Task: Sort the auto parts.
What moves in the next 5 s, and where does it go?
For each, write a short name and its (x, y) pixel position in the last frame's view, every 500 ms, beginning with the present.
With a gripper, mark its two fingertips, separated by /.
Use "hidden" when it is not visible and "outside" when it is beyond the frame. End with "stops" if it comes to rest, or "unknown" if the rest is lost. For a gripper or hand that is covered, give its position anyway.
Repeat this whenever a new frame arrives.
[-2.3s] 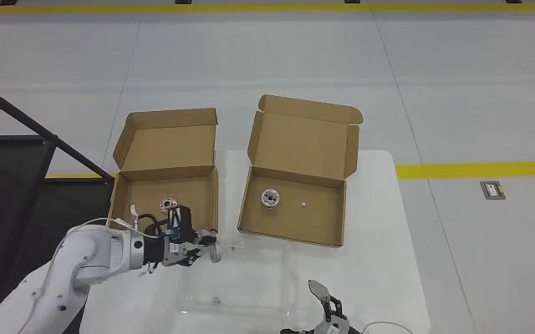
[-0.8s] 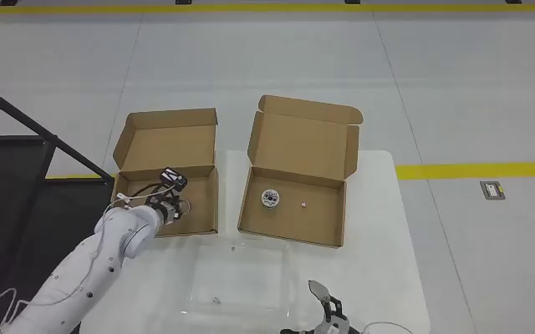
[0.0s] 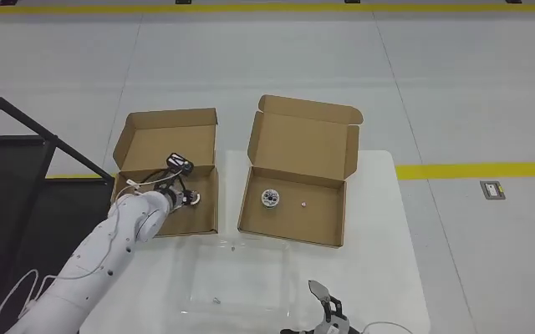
robot's left gripper: (172, 177)/(201, 194) (183, 184)/(218, 228) (216, 230)/(214, 289) (221, 243)/(208, 300) (235, 253)/(211, 304) (234, 258)/(209, 308) (233, 258)/(210, 308) (232, 263)/(206, 310) (236, 264)/(210, 309) (238, 261)/(213, 305) (241, 262)/(215, 306)
robot's right gripper: outside/(312, 279) outside/(312, 279) outside/(312, 279) (285, 324)/(322, 274) (296, 326)/(335, 277) stops

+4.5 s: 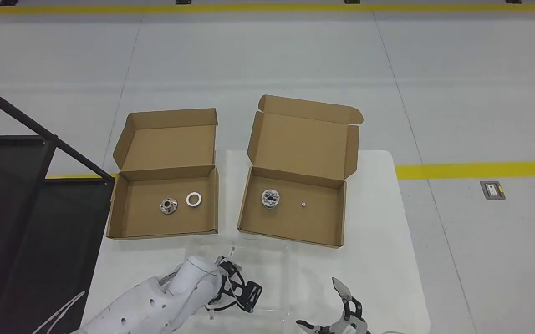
robot's left gripper: (238, 261)/(213, 305) (241, 262)/(215, 306) (240, 267)/(216, 305) (244, 271)/(221, 303) (244, 267)/(224, 299) (246, 265)/(228, 298) (242, 265)/(217, 293) (245, 260)/(211, 295) (245, 272)/(208, 307) (245, 277)/(208, 306) (247, 282)/(213, 304)

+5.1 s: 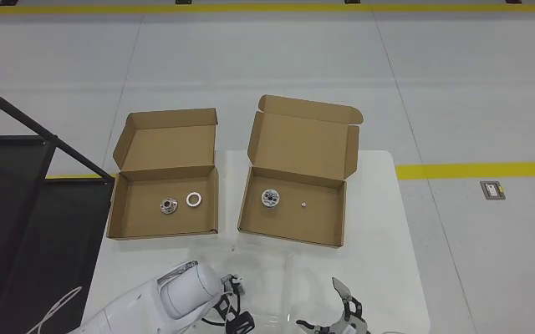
robot's left gripper: (246, 283)/(215, 304) (240, 290)/(222, 300) (241, 293)/(222, 303) (241, 295)/(221, 303) (254, 292)/(224, 314) (248, 295)/(226, 311) (249, 296)/(230, 310) (244, 300)/(233, 307) (244, 298)/(243, 298) (250, 281)/(250, 281) (231, 283)/(231, 284)

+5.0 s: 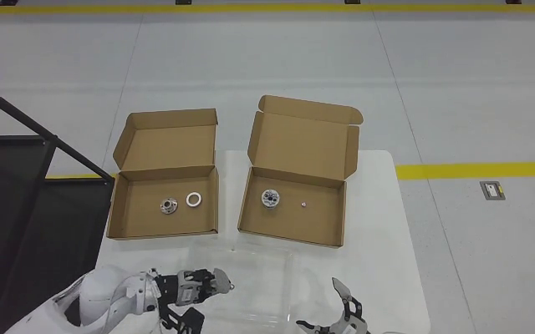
small metal bolt: (232, 286) (230, 272) (228, 259) (238, 244) (255, 229) (273, 215) (272, 215) (263, 217) hidden hidden hidden
robot's left gripper: (231, 283)/(231, 284) (233, 281)/(233, 282) (226, 250)/(226, 251) (229, 239)/(229, 240) (260, 213)/(260, 214) (271, 213)/(271, 214) (270, 213)/(270, 214) (261, 216)/(261, 217) (276, 216)/(276, 217) (280, 219)/(280, 220) (286, 214)/(286, 214)

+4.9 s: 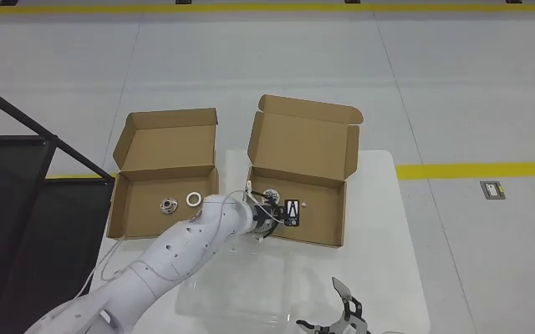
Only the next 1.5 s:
robot's left gripper: (285, 215)/(285, 216) (291, 199)/(291, 215) (295, 186)/(299, 220) (248, 202)/(272, 254)

